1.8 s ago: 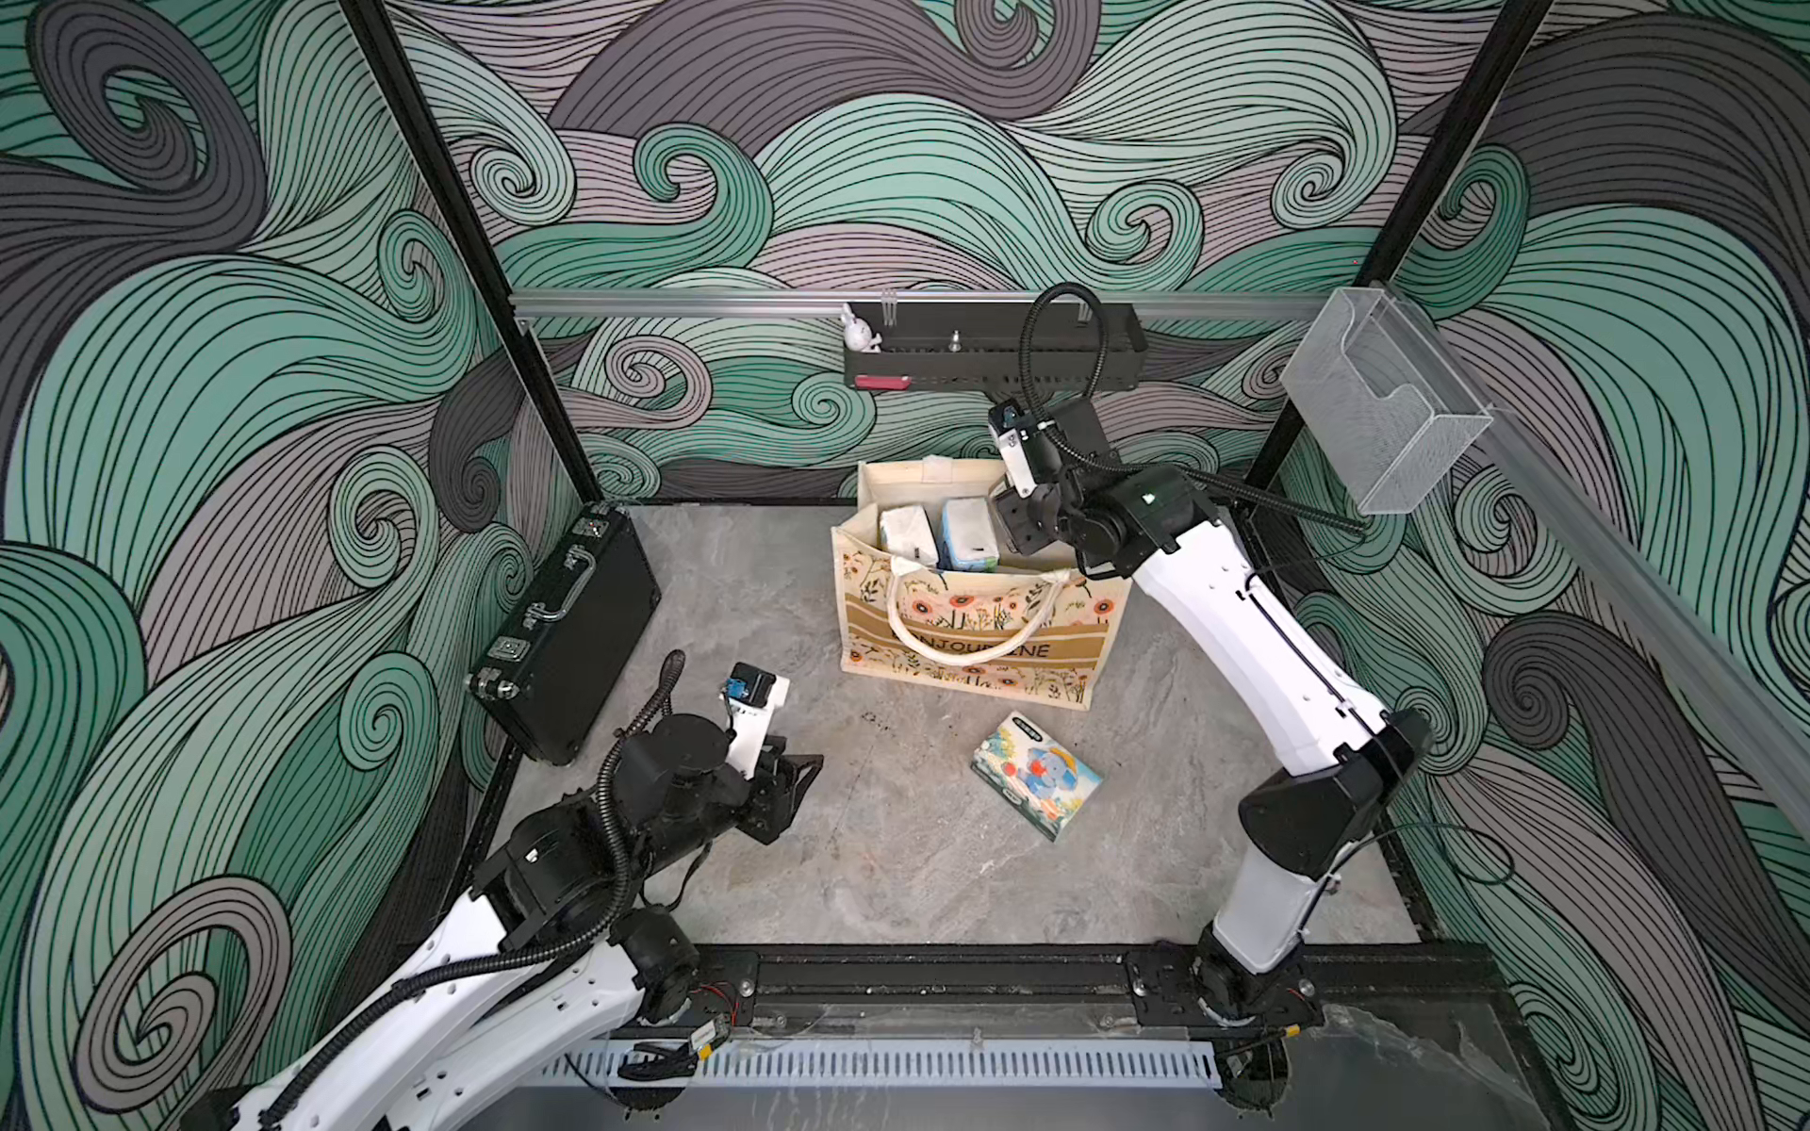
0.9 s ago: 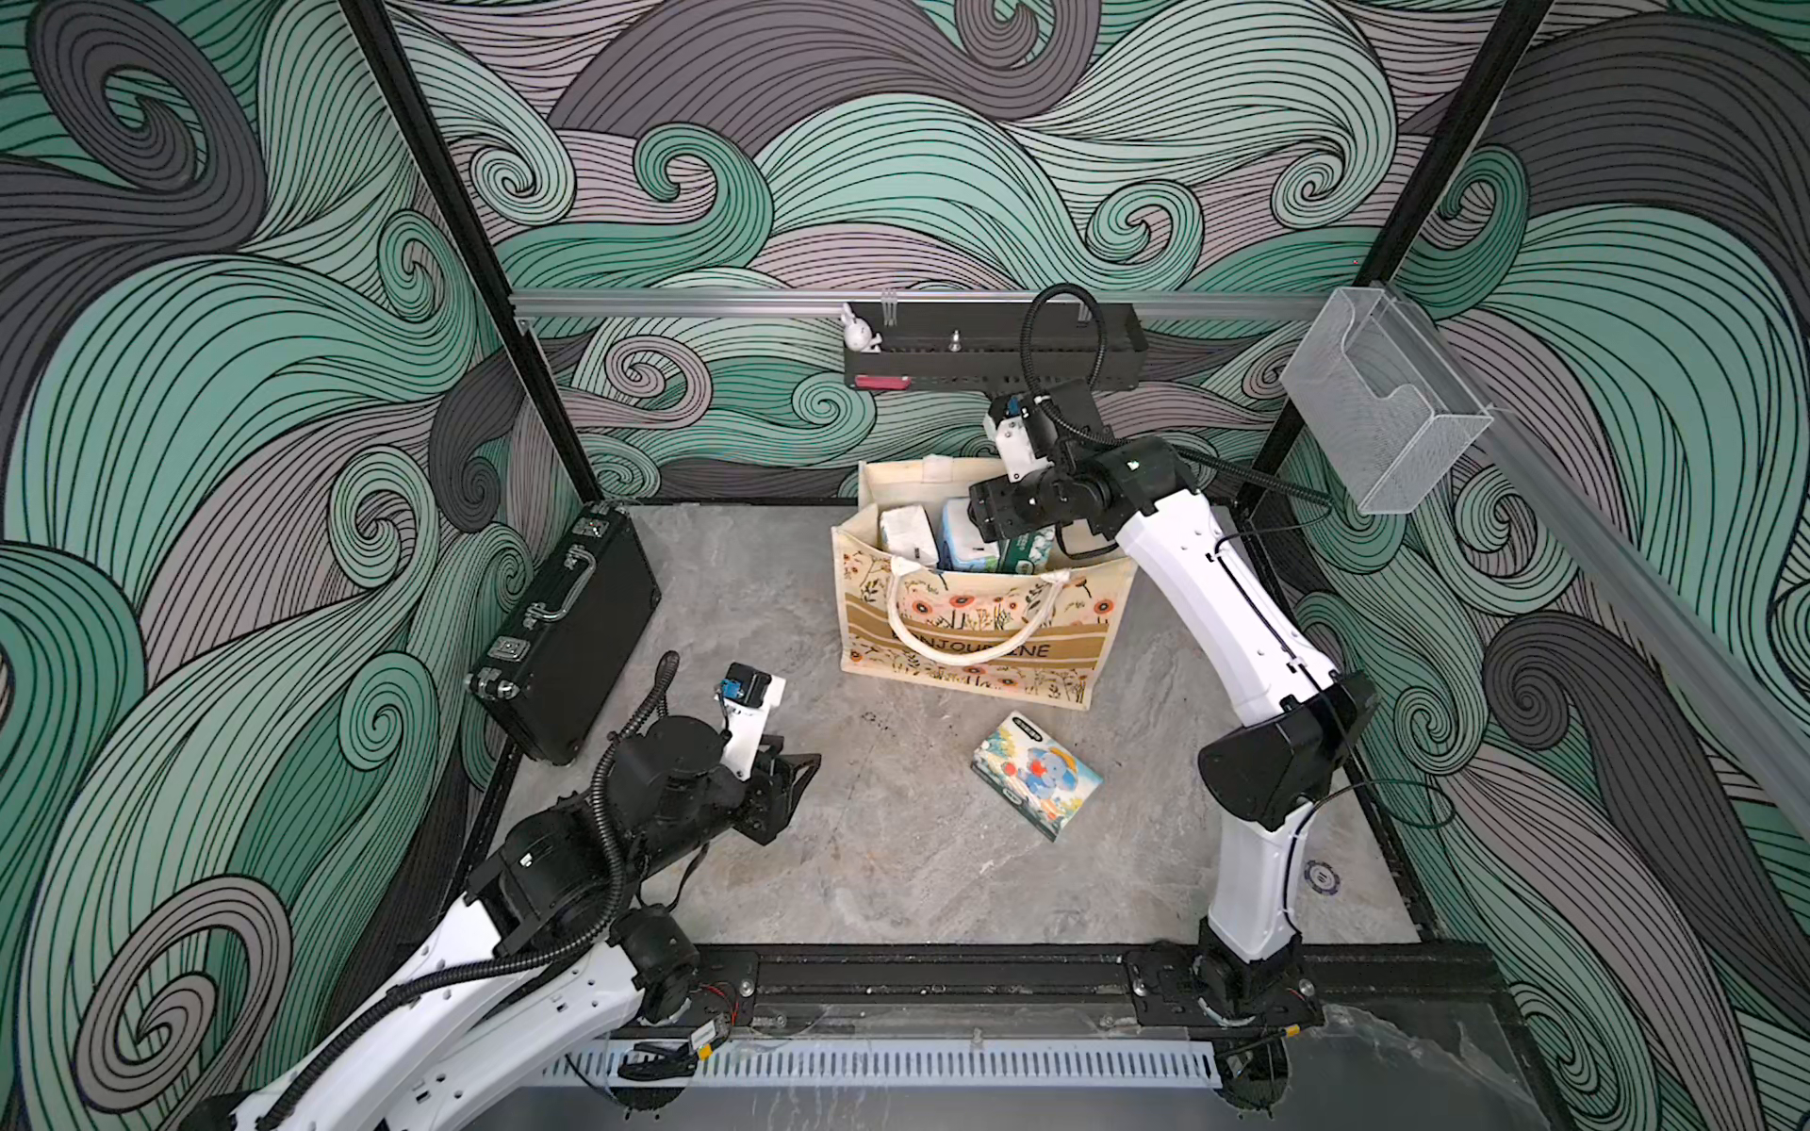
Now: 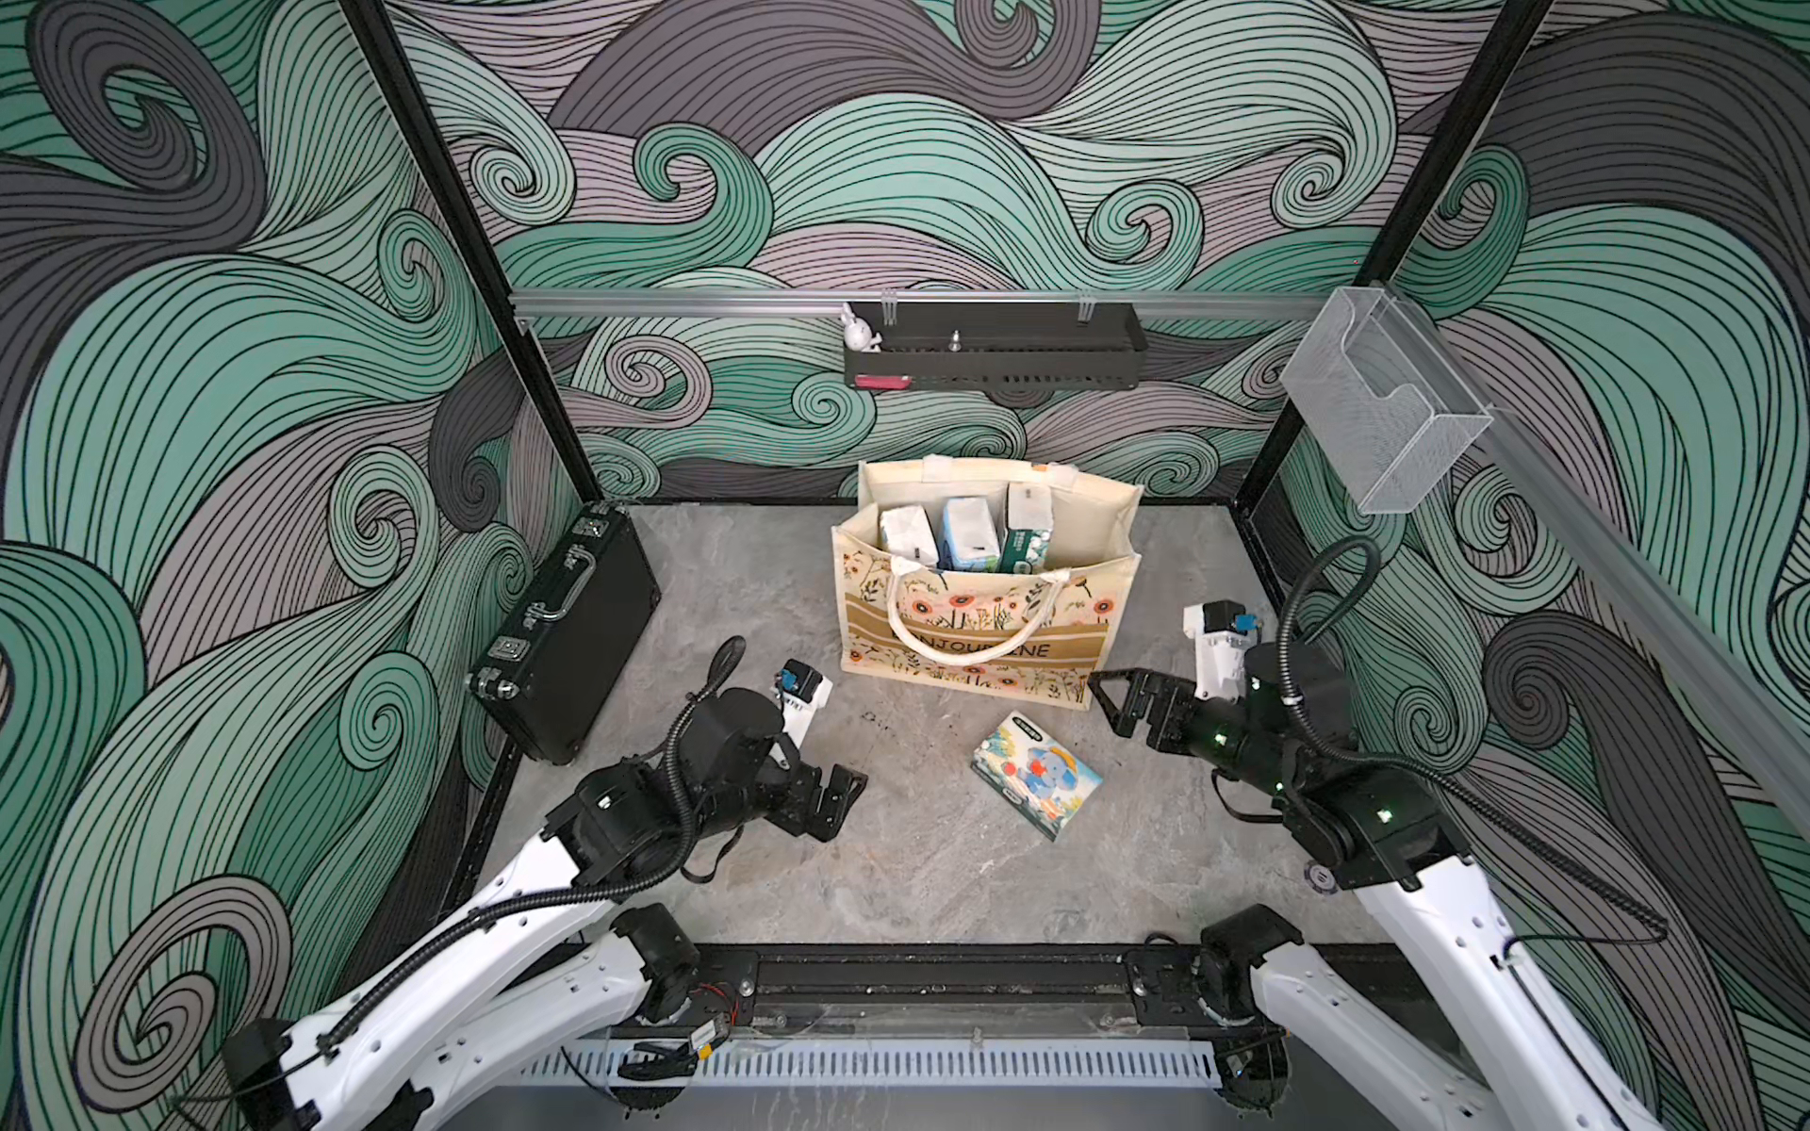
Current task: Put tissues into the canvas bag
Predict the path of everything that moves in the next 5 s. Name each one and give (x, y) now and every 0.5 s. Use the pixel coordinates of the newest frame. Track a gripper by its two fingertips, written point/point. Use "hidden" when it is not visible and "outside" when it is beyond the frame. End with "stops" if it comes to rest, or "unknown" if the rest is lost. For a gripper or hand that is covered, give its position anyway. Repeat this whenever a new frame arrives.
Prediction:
colorful tissue pack: (1035, 772) (1035, 772) (1035, 772) (993, 820) stops
robot's left gripper: (797, 747)/(864, 780) (878, 757)/(930, 775) (866, 758)/(919, 777) (858, 770)/(912, 788) (854, 800)/(915, 810) (878, 799)/(938, 807) (908, 812)/(943, 817) (929, 810)/(952, 813) stops
robot's right gripper: (1091, 680)/(1151, 693) (1078, 760)/(1133, 790) (1022, 722)/(1067, 738) (948, 767)/(987, 768) (1010, 756)/(1056, 764) (1045, 814)/(1087, 835) (1046, 816)/(1084, 838) (1042, 801)/(1072, 824) (1025, 824)/(1060, 850) (1018, 829)/(1051, 854) (1008, 822)/(1040, 849)

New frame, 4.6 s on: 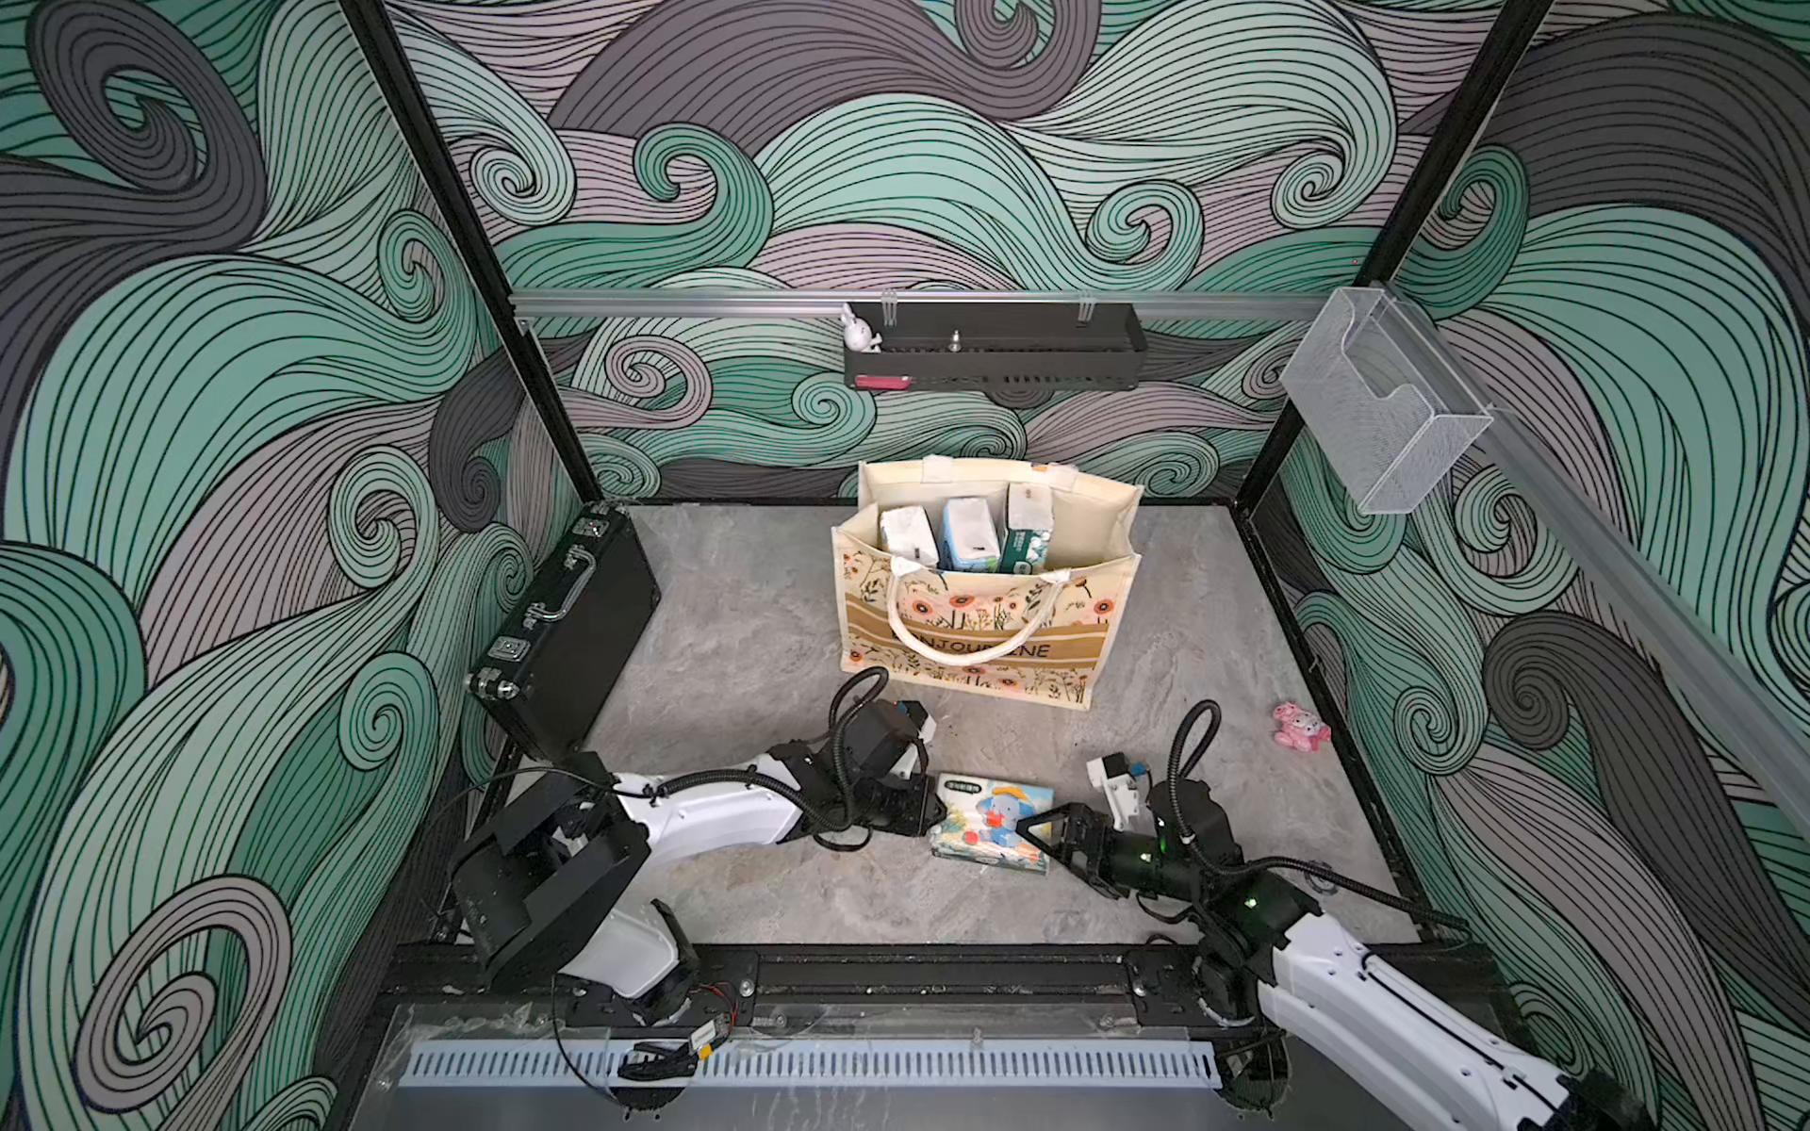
colorful tissue pack: (993, 823) (988, 820) (984, 817) (984, 804) (992, 764) (1010, 692) (1052, 530) (1087, 480) (1092, 494) (1092, 515) (1087, 529)
robot's left gripper: (934, 815)/(942, 816) (932, 815)/(940, 817) (927, 816)/(935, 817) (918, 818)/(926, 820) (887, 817)/(927, 826) (761, 714)/(805, 739) (721, 754)/(766, 783) stops
robot's right gripper: (1018, 828)/(1050, 853) (1006, 820)/(1038, 846) (1004, 812)/(1026, 831) (989, 805)/(1008, 821) (995, 810)/(1011, 817) (1044, 674)/(1063, 665) (1062, 517)/(1097, 506) (1087, 497)/(1130, 483) (1079, 521)/(1123, 506) (1079, 526)/(1124, 512) (1065, 527)/(1128, 510)

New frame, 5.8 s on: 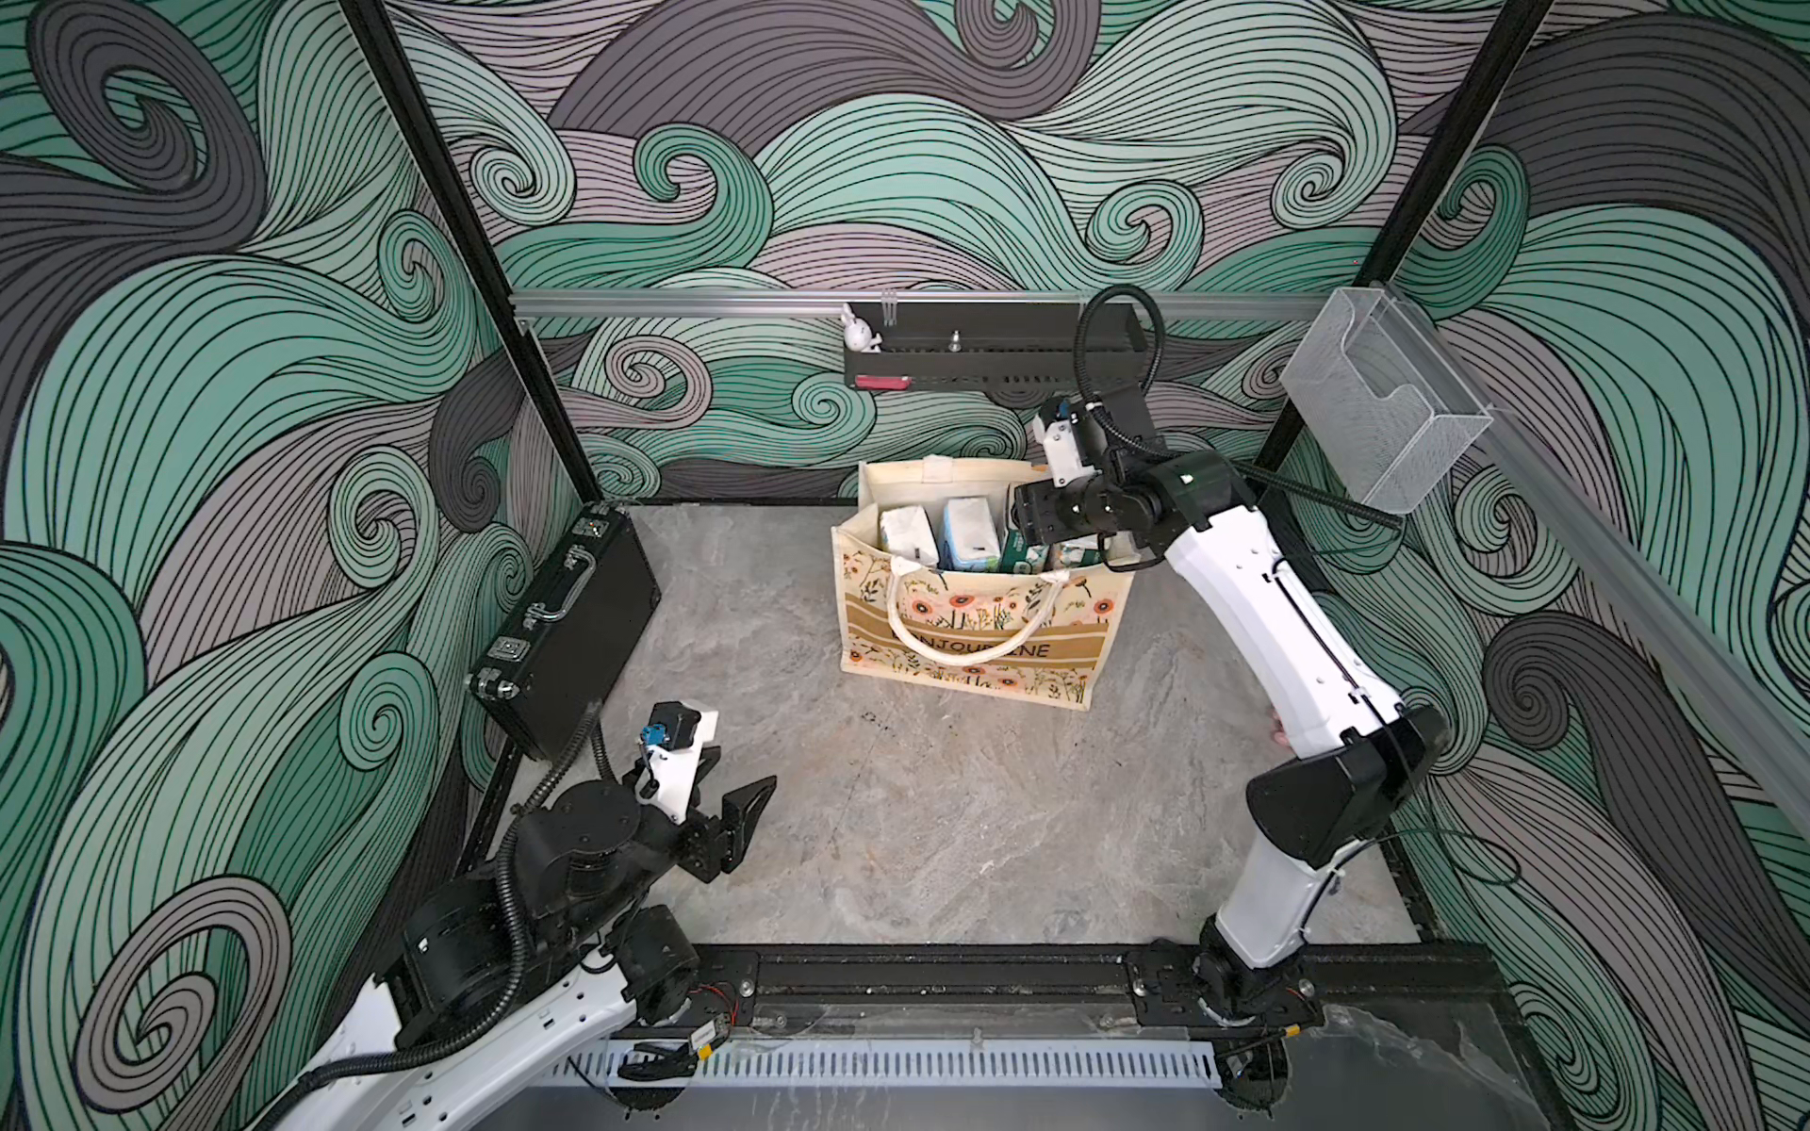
robot's right gripper: (1017, 515)/(1068, 505) (1002, 520)/(1053, 509) (886, 518)/(919, 506) (897, 506)/(930, 498) (927, 483)/(967, 478) (1143, 495)/(1200, 522) (1147, 626)/(1149, 630) (1105, 618)/(1105, 619) (1095, 598)/(1095, 599) (1084, 579)/(1085, 580) (1063, 564)/(1064, 565)

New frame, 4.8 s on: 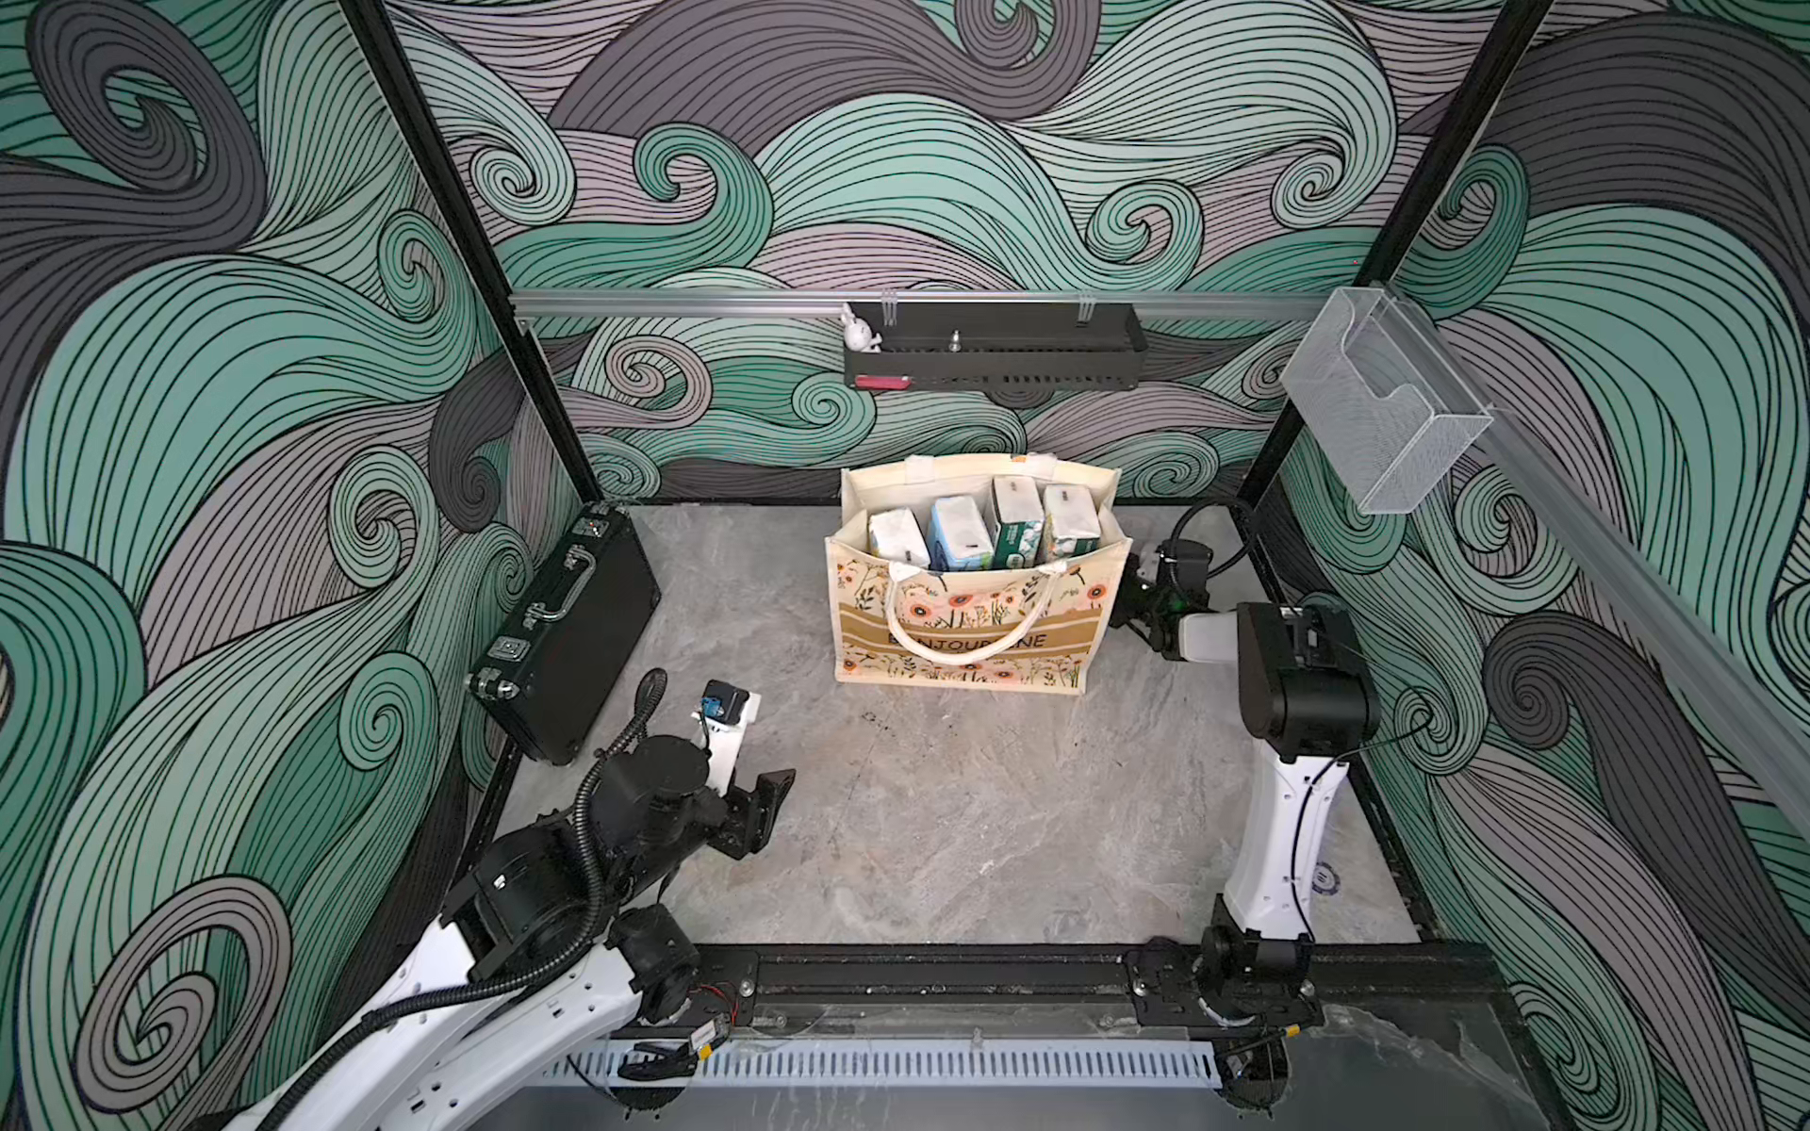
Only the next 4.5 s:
robot's left gripper: (743, 750)/(795, 774) (743, 750)/(795, 774) (740, 747)/(813, 781) (740, 749)/(815, 778) (787, 710)/(856, 732) (747, 656)/(825, 665) (664, 669)/(741, 649) (637, 662)/(713, 638) (634, 672)/(706, 658) (662, 654)/(729, 649)
robot's right gripper: (1076, 567)/(1076, 568) (1053, 567)/(1053, 569) (1119, 557)/(1120, 559) (1149, 619)/(1197, 651) (1197, 685)/(1261, 717) (1182, 678)/(1252, 702) (1140, 669)/(1213, 676) (1132, 661)/(1202, 668) (1131, 638)/(1201, 644) (1129, 642)/(1199, 648)

